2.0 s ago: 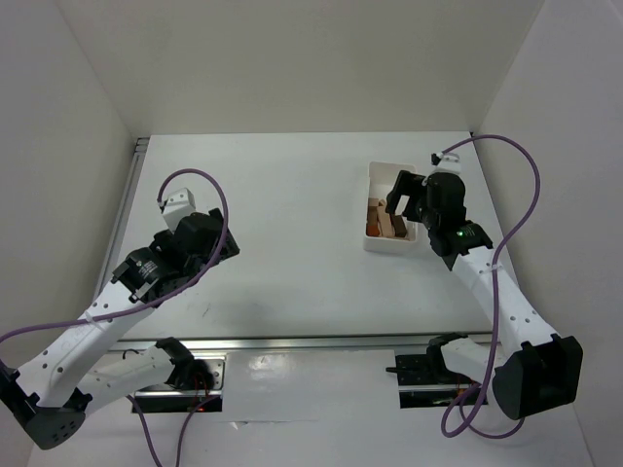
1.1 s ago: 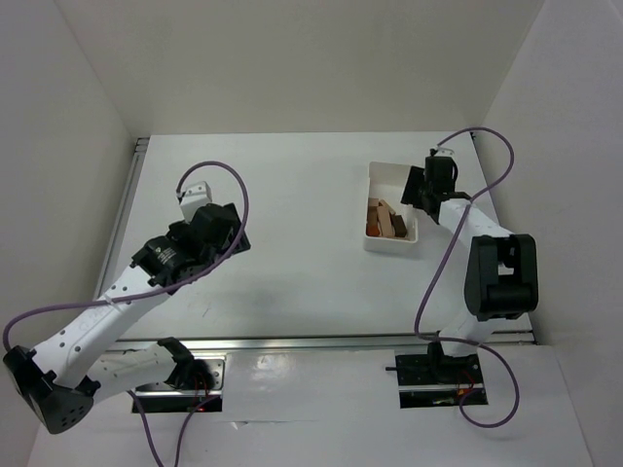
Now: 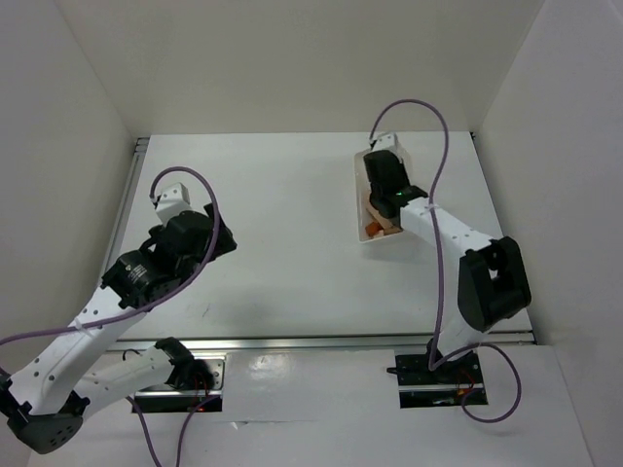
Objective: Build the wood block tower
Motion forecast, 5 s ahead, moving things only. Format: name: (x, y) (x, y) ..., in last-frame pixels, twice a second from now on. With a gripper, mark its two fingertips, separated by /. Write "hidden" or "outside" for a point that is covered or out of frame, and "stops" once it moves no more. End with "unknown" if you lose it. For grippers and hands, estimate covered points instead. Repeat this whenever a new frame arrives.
white plastic bin: (384, 197) (376, 199) (362, 199) (358, 198) (361, 193) (361, 191) (359, 200) (341, 210) (325, 214) (330, 212) (338, 203)
robot's left gripper: (195, 245)/(229, 231) (186, 249)/(219, 234) (179, 256)/(212, 240) (177, 257)/(209, 241) (177, 258)/(209, 242) (176, 258)/(207, 243) (175, 261)/(207, 245) (172, 264)/(205, 249) stops
robot's right gripper: (405, 183)/(408, 182) (383, 175)/(384, 175) (353, 195)/(354, 193) (358, 195)/(359, 193) (366, 168)/(367, 166) (355, 176)/(356, 174) (356, 190)/(355, 188) (340, 211)/(338, 207) (309, 219)/(307, 216) (309, 225)/(309, 221) (319, 186)/(319, 186)

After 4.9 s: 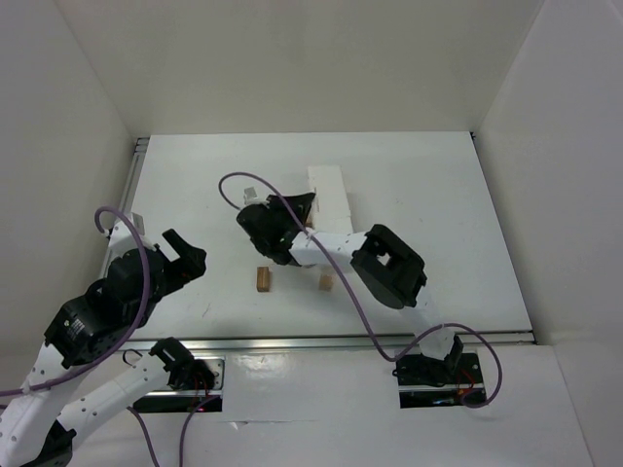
white plastic bin: (330, 207) (365, 187) (396, 185) (416, 190) (425, 187) stops
small light wood cube: (325, 283) (325, 283) (325, 283) (325, 283) (325, 283) (325, 283) hidden hidden hidden hidden (314, 233)
robot's left gripper: (171, 266)/(203, 250) (171, 266)/(203, 250) (190, 254)/(223, 240) (213, 236)/(247, 225) (220, 214)/(253, 204) (214, 208)/(246, 198) (186, 270)/(219, 255) (200, 284)/(230, 270) (207, 279)/(237, 266) (212, 275)/(240, 263) (204, 267)/(235, 251)
robot's right gripper: (313, 196)/(313, 193) (361, 169)/(361, 168) (413, 163)/(415, 163) (439, 178)/(441, 178) (444, 175)/(456, 175) (409, 144)/(442, 137) (296, 251)/(321, 231) (328, 303)/(346, 294) (321, 274)/(327, 271) (302, 231)/(319, 223) (264, 279)/(288, 257)

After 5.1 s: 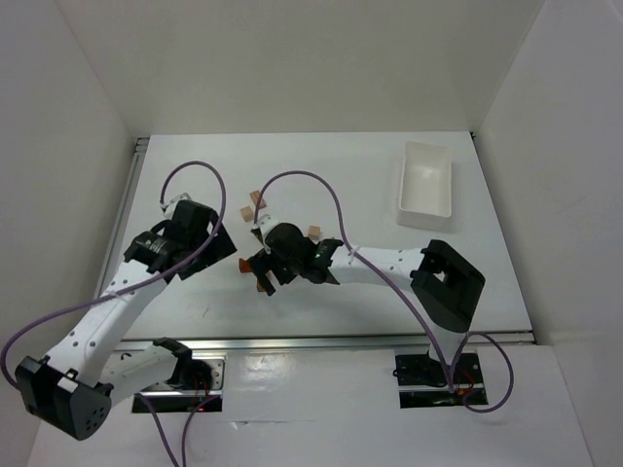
red-orange arch block: (250, 265) (250, 265) (250, 265) (250, 265) (250, 265) (250, 265) (250, 265) (250, 265) (250, 265) (252, 262) (265, 248)
striped tan wood block: (263, 279) (266, 280) hidden hidden hidden (318, 270) hidden (318, 271) stops
robot's left gripper: (200, 265)/(231, 249) (185, 273)/(216, 255) (184, 273)/(215, 255) (202, 268)/(232, 253) (216, 261)/(246, 249) (225, 249)/(256, 242) (227, 253)/(257, 246) (225, 261)/(252, 255) (232, 268)/(245, 265) (243, 262)/(243, 262) (257, 243)/(257, 243)
robot's right gripper: (262, 283)/(286, 262) (250, 284)/(274, 270) (267, 278)/(277, 272) (299, 264)/(307, 255) (308, 257)/(311, 246) (314, 275)/(316, 264) (314, 281)/(316, 266) (311, 278)/(314, 251) (314, 259)/(319, 231) (316, 260)/(322, 232) (311, 260)/(317, 230)

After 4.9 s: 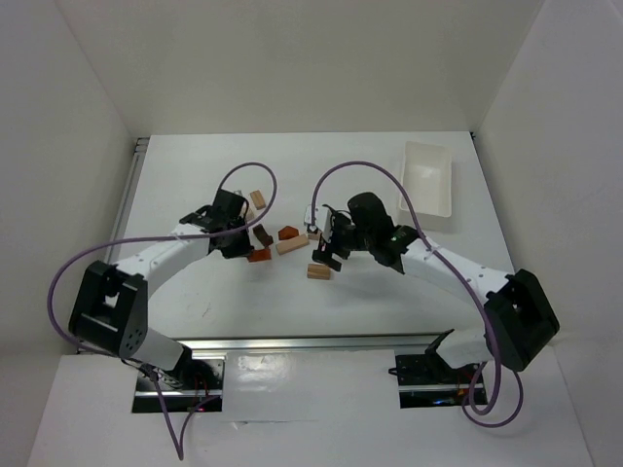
red-orange arch block: (259, 255) (288, 223) (292, 232) (291, 234) (291, 234) (291, 236) (290, 237) (289, 234) (300, 230) (335, 253) (350, 267)
robot's left gripper: (250, 253)/(250, 253) (279, 221)/(279, 221) (284, 228)/(284, 228) (285, 231)/(285, 231) (285, 230)/(285, 230) (285, 231)/(285, 231) (285, 232)/(285, 232) (279, 232)/(285, 233) (232, 217)/(253, 213) (217, 225)/(243, 216) (219, 227)/(247, 219)
robot's right gripper: (313, 259)/(319, 230) (308, 260)/(314, 224) (299, 251)/(304, 214) (296, 251)/(298, 219) (294, 249)/(295, 221) (292, 244)/(291, 226) (291, 246)/(289, 227) (287, 243)/(285, 226) (298, 230)/(300, 215) (338, 257)/(341, 245) (347, 273)/(350, 263)

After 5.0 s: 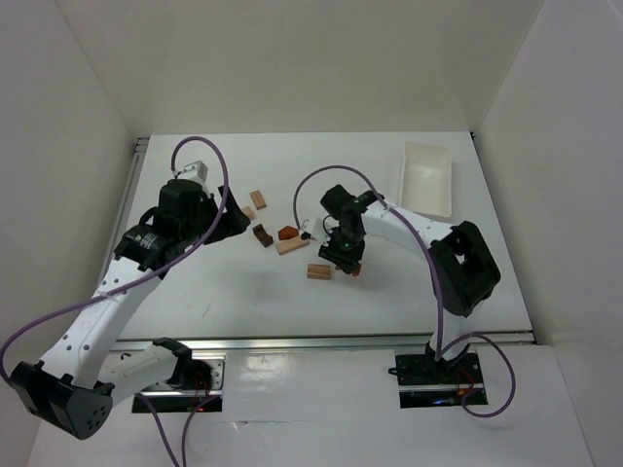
red-orange arch block: (350, 268) (349, 275) (346, 275) (343, 275) (340, 275) stops
robot's left gripper: (219, 228)/(248, 219) (218, 228)/(247, 219) (218, 227)/(246, 219) (218, 227)/(246, 219) (218, 227)/(246, 219) (219, 228)/(247, 220) (219, 228)/(248, 221) (232, 226)/(257, 222) (249, 214)/(268, 219) (249, 217)/(263, 222) (252, 225)/(264, 228)
robot's right gripper: (347, 273)/(350, 263) (347, 281)/(350, 271) (342, 283)/(345, 272) (341, 281)/(344, 270) (337, 280)/(339, 270) (333, 282)/(337, 264) (331, 277)/(337, 255) (320, 251)/(335, 217) (315, 230)/(336, 204) (319, 226)/(341, 201) (325, 221)/(348, 198)

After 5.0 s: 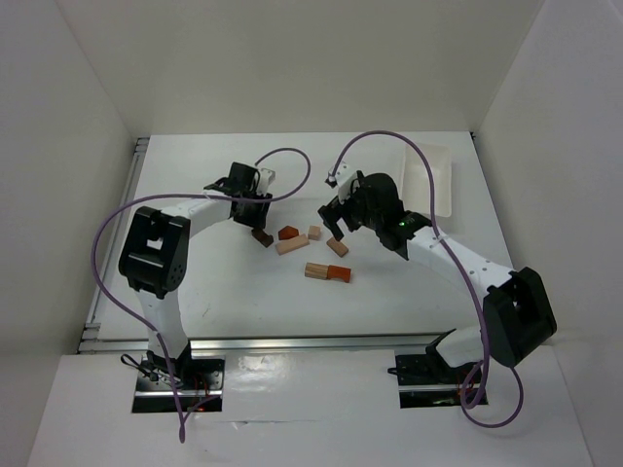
dark brown arch block: (262, 236) (260, 240) (260, 244) (260, 244) (264, 237) (274, 227) (289, 221) (285, 226) (284, 226) (284, 227) (281, 216)
robot's left gripper: (253, 222)/(264, 226) (252, 231)/(261, 233) (243, 231)/(258, 232) (247, 244)/(255, 245) (256, 242)/(256, 242) (269, 219)/(269, 219) (284, 219)/(284, 219) (279, 225)/(279, 225) (279, 225)/(279, 225) (279, 227)/(279, 227) (252, 220)/(266, 218)
robot's right gripper: (325, 222)/(348, 198) (326, 221)/(349, 198) (325, 223)/(349, 200) (325, 223)/(348, 201) (324, 225)/(347, 202) (320, 244)/(336, 212) (306, 248)/(311, 211) (290, 250)/(293, 214) (284, 245)/(285, 212) (281, 236)/(281, 218) (274, 224)/(275, 208)

